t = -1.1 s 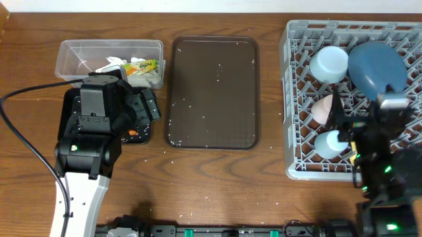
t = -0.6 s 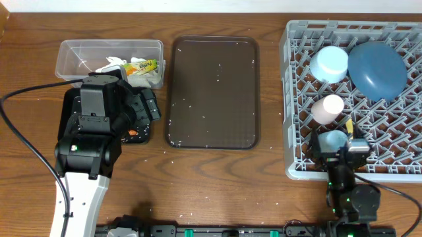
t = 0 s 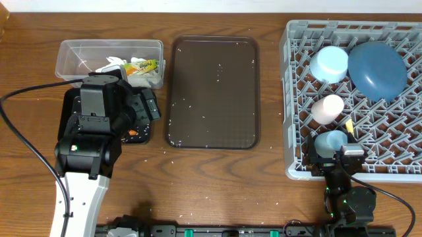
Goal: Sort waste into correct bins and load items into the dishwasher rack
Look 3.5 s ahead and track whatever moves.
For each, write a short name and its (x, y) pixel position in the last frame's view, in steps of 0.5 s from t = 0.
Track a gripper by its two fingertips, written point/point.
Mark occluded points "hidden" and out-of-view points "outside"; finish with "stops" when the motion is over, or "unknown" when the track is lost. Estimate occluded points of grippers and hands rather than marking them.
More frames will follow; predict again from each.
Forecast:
robot's left gripper: (121, 104)/(153, 95) (121, 104)/(153, 95) (117, 108)/(150, 99) (124, 126)/(157, 128) (125, 135)/(157, 136) stops

